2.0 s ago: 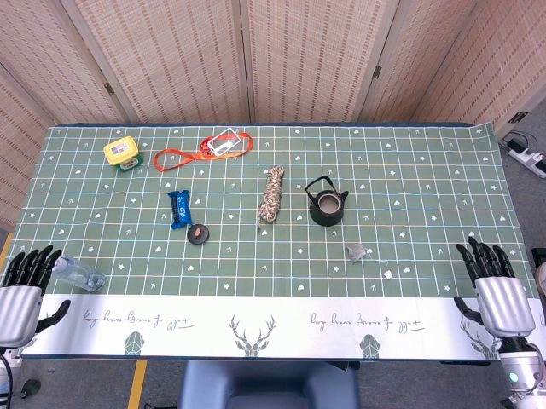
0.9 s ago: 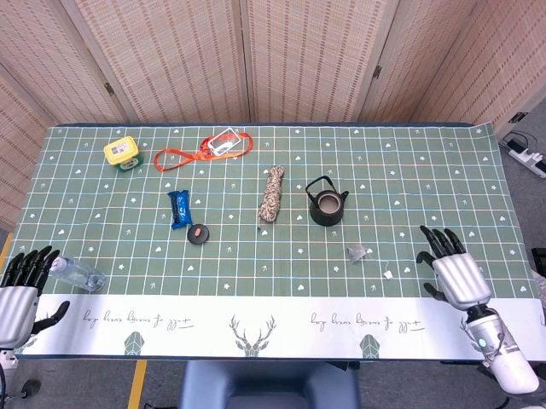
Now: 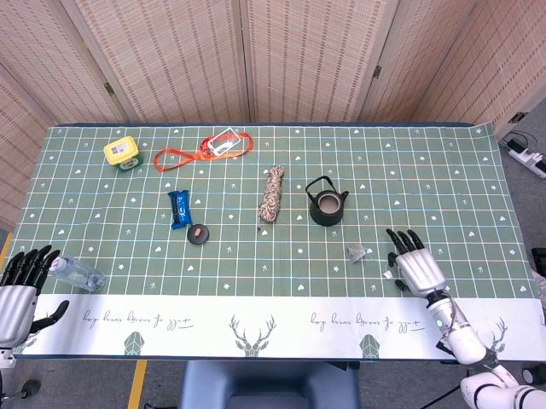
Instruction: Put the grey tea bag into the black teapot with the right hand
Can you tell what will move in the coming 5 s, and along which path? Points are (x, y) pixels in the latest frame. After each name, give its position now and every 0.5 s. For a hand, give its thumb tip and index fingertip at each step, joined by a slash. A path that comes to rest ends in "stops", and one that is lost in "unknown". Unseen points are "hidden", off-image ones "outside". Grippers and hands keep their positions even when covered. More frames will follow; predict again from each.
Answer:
grey tea bag: (356, 252) (356, 252) (356, 252) (356, 252) (356, 252) (356, 252) (356, 252) (353, 252) (359, 229) (332, 210) (349, 184)
right robot hand: (397, 282)/(391, 265) (393, 282)/(390, 269) (390, 278)/(388, 269) (390, 275)/(387, 269) (389, 274)/(388, 270) (389, 275)/(388, 271) (388, 271)/(387, 266) (380, 246)/(379, 241) (376, 208)/(375, 202) (361, 180)/(360, 174) (356, 172)/(355, 167)

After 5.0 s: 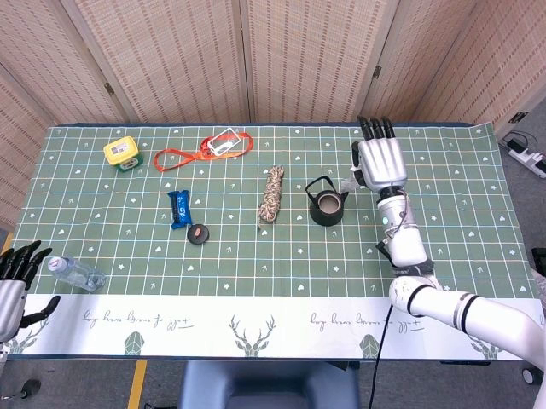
grey tea bag: (349, 184) (343, 193) (329, 194) (321, 194) (324, 200) (325, 202) (328, 207) stops
left robot hand: (58, 297)/(51, 250) (59, 299)/(51, 250) (57, 299)/(50, 251) (58, 299)/(51, 251) (62, 301)/(57, 253) (65, 302)/(60, 254) stops
right robot hand: (356, 172)/(355, 167) (348, 172)/(346, 166) (337, 173)/(336, 167) (338, 181)/(336, 176) (351, 196)/(349, 190) (360, 215)/(357, 209) (366, 227)/(363, 222) (368, 232)/(361, 219) (373, 239)/(359, 212) (383, 247)/(367, 212) (428, 263)/(420, 215)

